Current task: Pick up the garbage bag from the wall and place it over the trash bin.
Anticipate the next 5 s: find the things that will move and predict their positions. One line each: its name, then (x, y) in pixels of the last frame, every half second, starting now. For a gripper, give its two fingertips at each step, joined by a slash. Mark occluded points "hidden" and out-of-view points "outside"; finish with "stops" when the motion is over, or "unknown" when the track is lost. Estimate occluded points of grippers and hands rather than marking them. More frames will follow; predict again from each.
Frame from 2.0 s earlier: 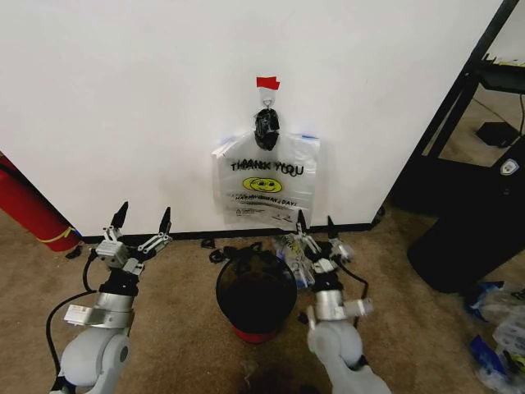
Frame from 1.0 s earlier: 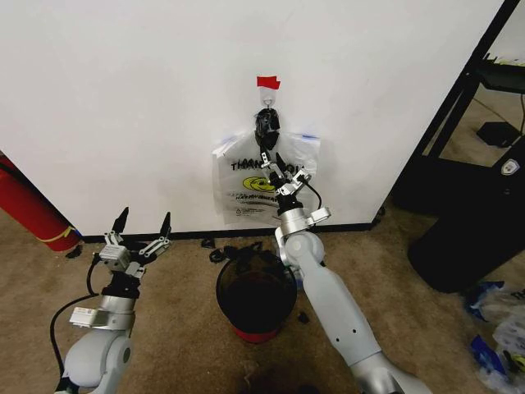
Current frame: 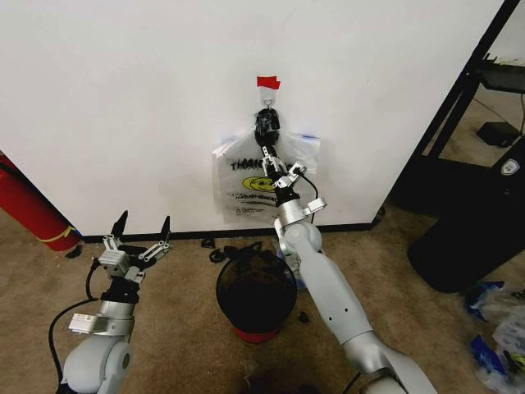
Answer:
translucent plastic bag with blue handles: (266, 179) (266, 179) (266, 176) (271, 182) (277, 192) (282, 202) (284, 208) (285, 206) (294, 199) (281, 192) (274, 189)
robot's left gripper: (127, 213)/(166, 217) (129, 215)/(168, 220) (125, 213)/(165, 218) (121, 213)/(163, 218) (124, 213)/(167, 219) (127, 209)/(170, 215) (136, 204)/(177, 211) (131, 209)/(173, 216) (136, 221)/(178, 228) (149, 221)/(190, 229) (235, 208)/(263, 233)
robot's right gripper: (267, 142)/(262, 139) (270, 142)/(270, 142) (270, 188)/(270, 188) (281, 229)/(281, 229) (286, 258)/(286, 259) (304, 276)/(304, 276) (308, 279)/(308, 279) (310, 283)/(309, 283) (321, 232)/(319, 233) (338, 253)/(325, 273) (385, 211)/(355, 224)

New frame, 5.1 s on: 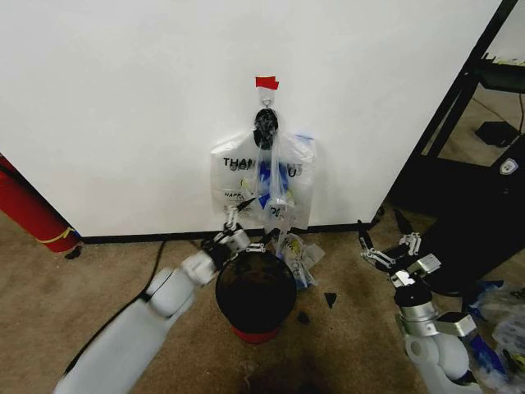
translucent plastic bag with blue handles: (274, 189) (274, 189) (276, 189) (277, 189) (276, 189) (275, 190) (285, 191) (284, 188) (275, 188) stops
robot's left gripper: (255, 200)/(275, 227) (254, 193)/(264, 220) (257, 186)/(269, 212) (271, 183)/(279, 202) (262, 192)/(265, 198) (272, 198)/(272, 198) (288, 203)/(289, 203) (318, 219)/(328, 228) (265, 213)/(285, 236) (254, 192)/(271, 216) (265, 184)/(275, 204)
robot's right gripper: (392, 211)/(361, 223) (403, 209)/(370, 222) (393, 212)/(360, 226) (393, 216)/(361, 231) (389, 216)/(358, 231) (377, 210)/(347, 227) (341, 187)/(313, 209) (355, 189)/(326, 208) (360, 195)/(332, 214) (352, 199)/(324, 219) (359, 206)/(330, 226)

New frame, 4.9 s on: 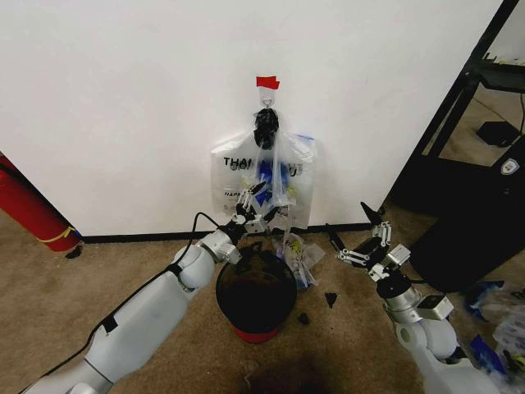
robot's left gripper: (264, 183)/(276, 206) (262, 186)/(267, 200) (279, 197)/(287, 217) (243, 198)/(251, 217) (256, 189)/(265, 204) (261, 195)/(267, 206) (259, 193)/(259, 193) (242, 185)/(242, 185) (218, 195)/(228, 200) (192, 189)/(222, 199) (201, 193)/(235, 208)
robot's right gripper: (358, 205)/(330, 226) (358, 206)/(329, 226) (357, 205)/(328, 225) (356, 206)/(328, 226) (358, 209)/(329, 230) (361, 212)/(332, 232) (358, 211)/(329, 231) (356, 211)/(328, 230) (357, 204)/(328, 221) (319, 191)/(291, 205) (265, 177)/(242, 180)

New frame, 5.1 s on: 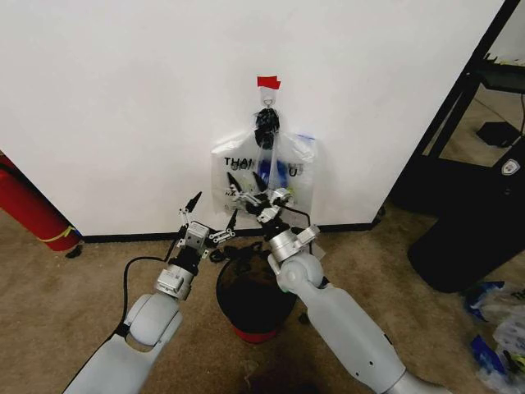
translucent plastic bag with blue handles: (272, 189) (279, 190) (285, 192) (292, 194) (290, 194) (284, 193) (280, 193) (275, 193) stops
robot's left gripper: (201, 194)/(235, 209) (193, 190)/(227, 206) (194, 193)/(228, 208) (194, 195)/(228, 210) (192, 194)/(227, 209) (194, 209)/(229, 223) (186, 206)/(221, 220) (189, 205)/(224, 219) (228, 191)/(254, 212) (246, 183)/(258, 199) (257, 194)/(258, 196)
robot's right gripper: (251, 173)/(231, 175) (263, 187)/(242, 187) (312, 183)/(291, 185) (324, 178)/(302, 180) (323, 184)/(300, 190) (316, 179)/(292, 196) (313, 179)/(292, 201) (309, 200)/(293, 228) (322, 203)/(302, 229) stops

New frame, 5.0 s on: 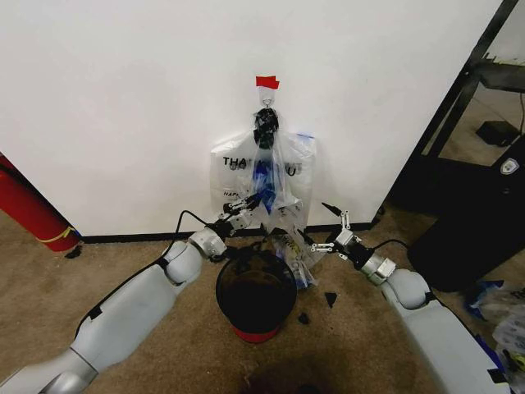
translucent plastic bag with blue handles: (272, 191) (271, 190) (267, 185) (265, 185) (264, 185) (265, 184) (266, 183) (266, 186) (266, 192) (266, 199) (261, 212)
robot's left gripper: (257, 194)/(258, 196) (250, 190)/(250, 190) (241, 173)/(242, 173) (248, 175)/(249, 175) (250, 176)/(250, 176) (251, 178)/(251, 178) (249, 178)/(250, 178) (247, 179)/(248, 179) (227, 183)/(228, 183) (213, 204)/(213, 204) (194, 214)/(194, 214)
robot's right gripper: (322, 206)/(301, 230) (325, 205)/(304, 229) (329, 186)/(304, 204) (282, 171)/(265, 187) (266, 185)/(255, 201) (265, 185)/(254, 205) (260, 194)/(256, 203) (271, 188)/(271, 188) (305, 185)/(305, 186) (328, 220)/(328, 220) (327, 245)/(327, 245)

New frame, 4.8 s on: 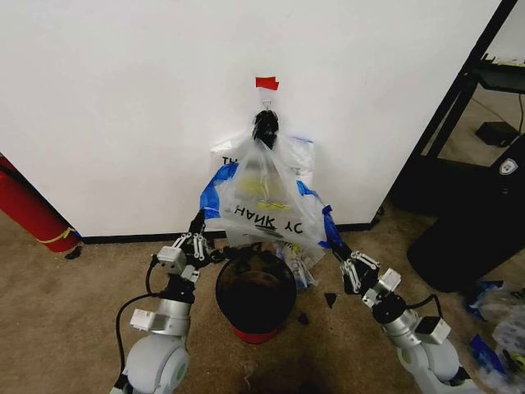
translucent plastic bag with blue handles: (264, 204) (256, 225) (250, 248) (251, 274) (244, 279) (232, 265) (231, 260) (235, 263) (239, 272) (245, 285) (250, 298)
robot's left gripper: (201, 212)/(201, 212) (188, 224)/(188, 224) (173, 219)/(174, 219) (179, 242)/(179, 242) (180, 250)/(180, 250) (155, 232)/(155, 232) (155, 231)/(155, 231) (159, 230)/(159, 230) (171, 242)/(171, 242) (204, 278)/(204, 278) (206, 299)/(206, 299)
robot's right gripper: (330, 239)/(330, 239) (316, 263)/(316, 263) (317, 257)/(317, 257) (320, 260)/(319, 260) (296, 276)/(296, 276) (288, 264)/(288, 265) (284, 257)/(284, 258) (290, 245)/(290, 246) (295, 246)/(295, 246) (295, 294)/(295, 294) (300, 324)/(300, 324)

